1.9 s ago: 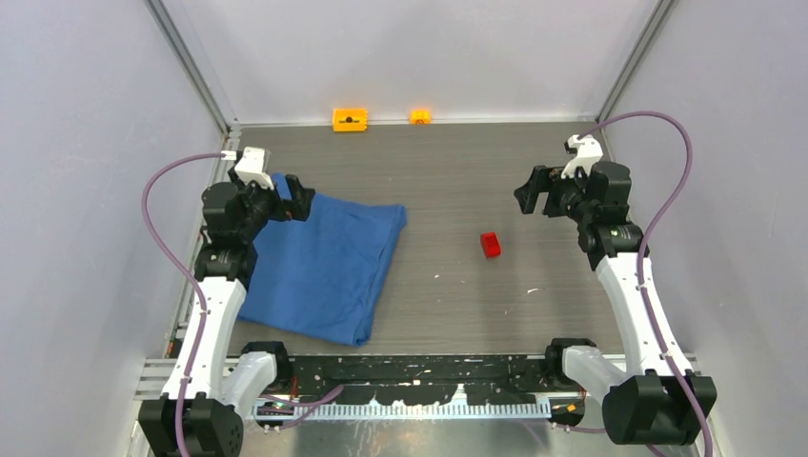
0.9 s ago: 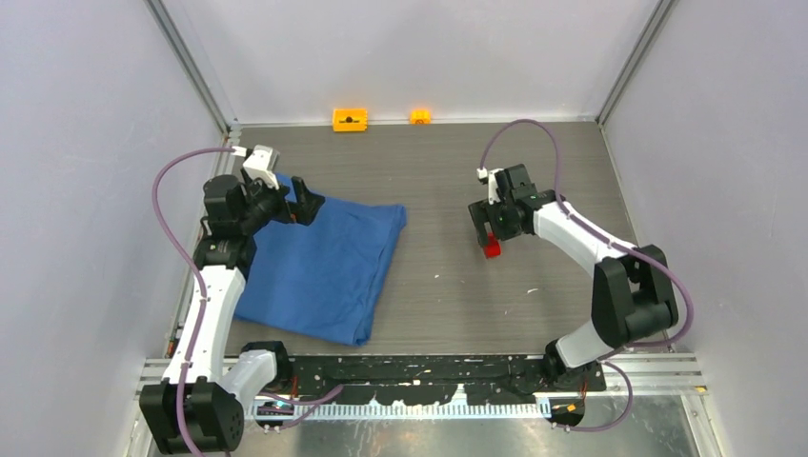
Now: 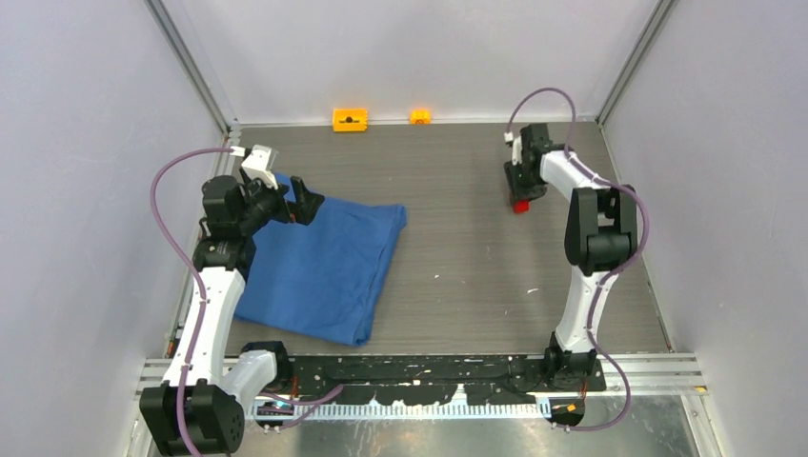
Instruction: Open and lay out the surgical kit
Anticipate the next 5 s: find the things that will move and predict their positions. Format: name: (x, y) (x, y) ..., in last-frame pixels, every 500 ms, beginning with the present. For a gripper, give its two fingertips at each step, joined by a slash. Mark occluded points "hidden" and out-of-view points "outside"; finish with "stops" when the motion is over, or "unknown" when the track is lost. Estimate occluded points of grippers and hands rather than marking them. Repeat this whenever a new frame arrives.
small red block: (520, 202) (534, 159) (530, 152) (523, 149) (515, 147) (505, 140) (496, 130) stops
robot's left gripper: (288, 187)/(321, 195) (289, 189)/(322, 196) (291, 195)/(323, 200) (291, 193)/(323, 198) (291, 193)/(323, 198) (288, 192)/(321, 197) (288, 193)/(321, 198) (286, 191)/(319, 198) (253, 197)/(291, 201) (232, 222)/(269, 221) (241, 235)/(275, 233)
robot's right gripper: (515, 203)/(525, 201) (529, 157)/(539, 158) (526, 147)/(535, 151) (512, 152)/(529, 160) (507, 147)/(524, 156) (493, 135)/(507, 146) (481, 123)/(494, 137) (482, 142)/(499, 157) (426, 179)/(449, 181) (384, 234)/(406, 231) (374, 256)/(395, 253)

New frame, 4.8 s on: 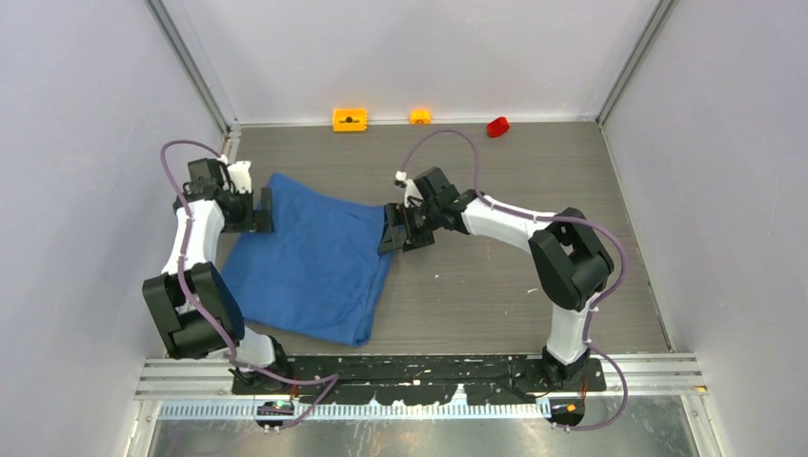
blue surgical wrap cloth: (317, 264) (317, 262) (336, 254) (377, 237) (418, 221) (443, 214) (449, 206) (447, 201) stops
robot's left gripper: (236, 230)/(272, 229) (246, 233)/(275, 231) (262, 226)/(288, 224) (301, 213)/(324, 211) (357, 204)/(378, 203) (381, 209)/(401, 205) (383, 202)/(402, 195) (381, 190)/(400, 182) (371, 176)/(397, 170) (432, 160)/(453, 185) (500, 219)/(510, 246)
robot's right gripper: (380, 252)/(402, 249) (373, 260)/(393, 259) (383, 251)/(400, 253) (417, 225)/(433, 230) (469, 203)/(488, 208) (490, 191)/(509, 196) (487, 170)/(505, 177) (487, 164)/(504, 171) (485, 161)/(508, 168) (529, 147)/(559, 150) (550, 192)/(573, 203)

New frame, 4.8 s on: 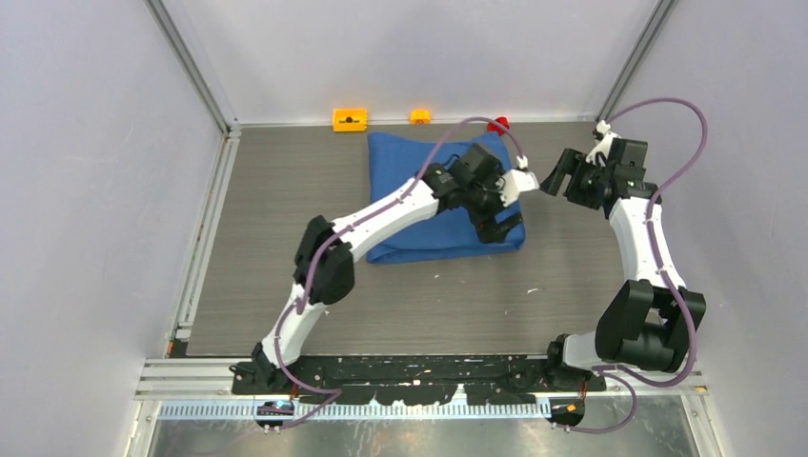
blue surgical wrap cloth: (446, 198) (446, 198) (446, 198) (446, 198) (423, 188) (389, 201) (384, 203) stops
robot's left gripper: (493, 209)/(503, 239) (499, 219)/(509, 243) (501, 230)/(506, 241) (502, 229)/(502, 230) (366, 151)/(367, 152) (231, 231)/(245, 234) (201, 208)/(243, 218) (225, 219)/(262, 238) (240, 242)/(260, 269) (236, 240)/(237, 242) (213, 221)/(223, 237)
robot's right gripper: (543, 187)/(568, 195) (548, 192)/(569, 203) (548, 193)/(567, 204) (548, 194)/(567, 205) (547, 191)/(566, 202) (505, 196)/(528, 197) (432, 221)/(452, 202) (406, 251)/(417, 226) (409, 248)/(419, 225) (411, 241)/(417, 226) (414, 235)/(415, 234)

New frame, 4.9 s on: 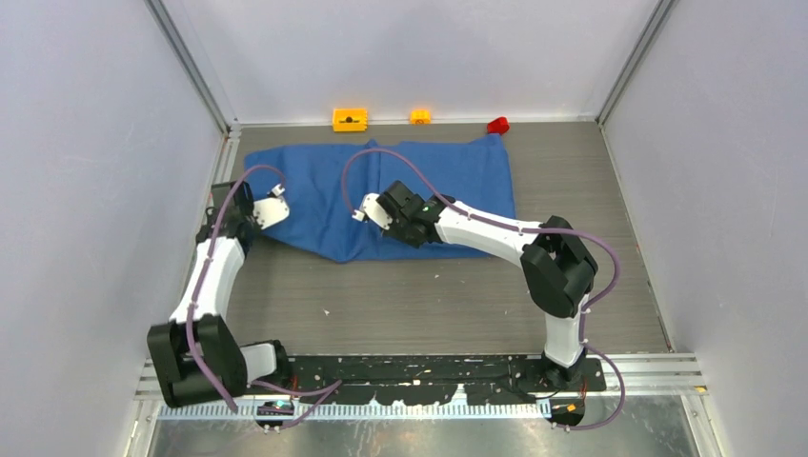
blue surgical wrap cloth: (383, 199) (380, 201) (408, 201) (435, 201) (438, 201) (438, 201) (438, 201) (435, 202) (430, 203) stops
robot's left gripper: (218, 222)/(226, 233) (204, 208)/(224, 240) (245, 171)/(277, 197) (289, 173)/(317, 200) (291, 180)/(319, 206) (298, 160)/(330, 172) (290, 184)/(321, 190) (272, 200)/(301, 204) (258, 200)/(288, 204) (258, 164)/(290, 165) (316, 146)/(338, 141)
robot's right gripper: (413, 235)/(415, 232) (415, 233)/(415, 233) (512, 165)/(512, 165) (639, 228)/(649, 232) (603, 216)/(633, 224) (524, 167)/(550, 167) (493, 180)/(513, 184) (476, 186)/(492, 188) (461, 188)/(478, 190) (482, 167)/(504, 168) (490, 179)/(512, 180)

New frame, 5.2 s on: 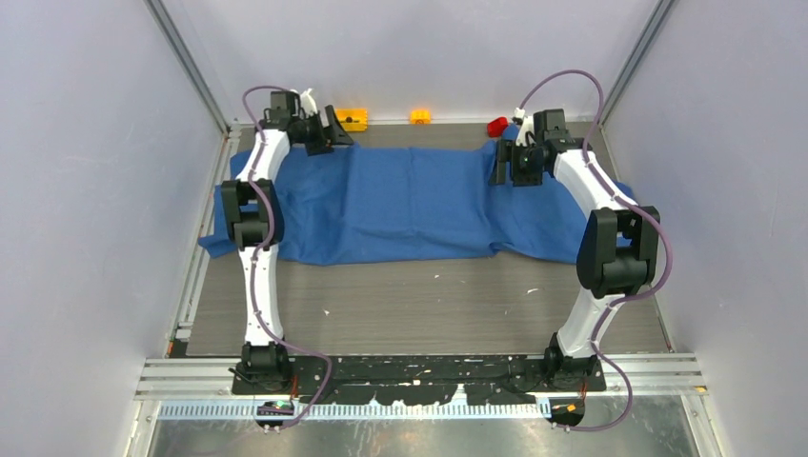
blue surgical wrap cloth: (425, 203) (425, 203) (425, 202) (425, 200) (425, 205) (427, 214) stops
robot's left gripper: (335, 150)/(354, 142) (356, 154)/(366, 148) (359, 149)/(363, 147) (359, 141)/(360, 140) (373, 153)/(374, 153) (379, 233)/(379, 235) (371, 265)/(371, 268) stops
robot's right gripper: (490, 183)/(512, 184) (492, 190)/(513, 191) (492, 191)/(513, 193) (494, 191)/(515, 192) (497, 186)/(517, 186) (485, 172)/(504, 167) (466, 183)/(487, 176) (449, 200)/(470, 186) (460, 216)/(475, 195) (460, 218)/(468, 196) (463, 206)/(463, 206)

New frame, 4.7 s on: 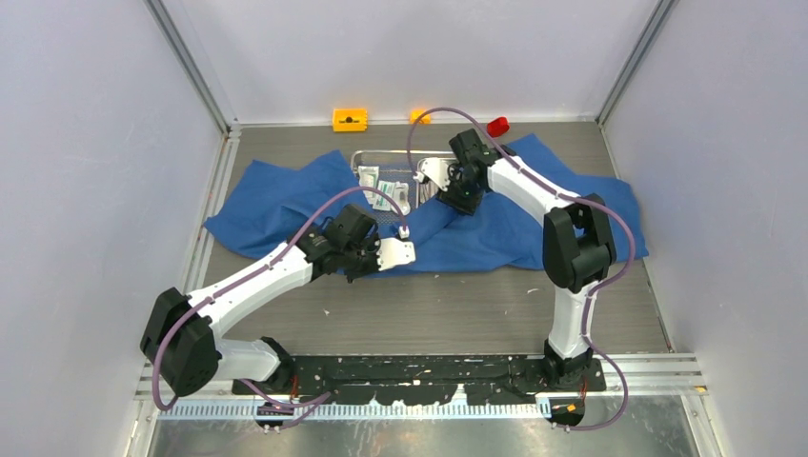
blue surgical wrap cloth: (427, 220) (427, 221) (427, 227) (427, 241) stops
robot's left gripper: (369, 266)/(370, 269) (365, 262)/(366, 265) (353, 283)/(353, 286) (319, 301)/(319, 334) (320, 209)/(348, 230) (335, 192)/(364, 202) (343, 194)/(354, 198) (345, 191)/(346, 191) (339, 198)/(341, 198) (338, 190)/(346, 192) (341, 190)/(351, 193)
robot's right gripper: (461, 212)/(464, 202) (470, 203)/(470, 203) (487, 256)/(487, 256) (500, 285)/(510, 265) (494, 220)/(516, 206) (495, 221)/(517, 211) (494, 225)/(515, 216) stops

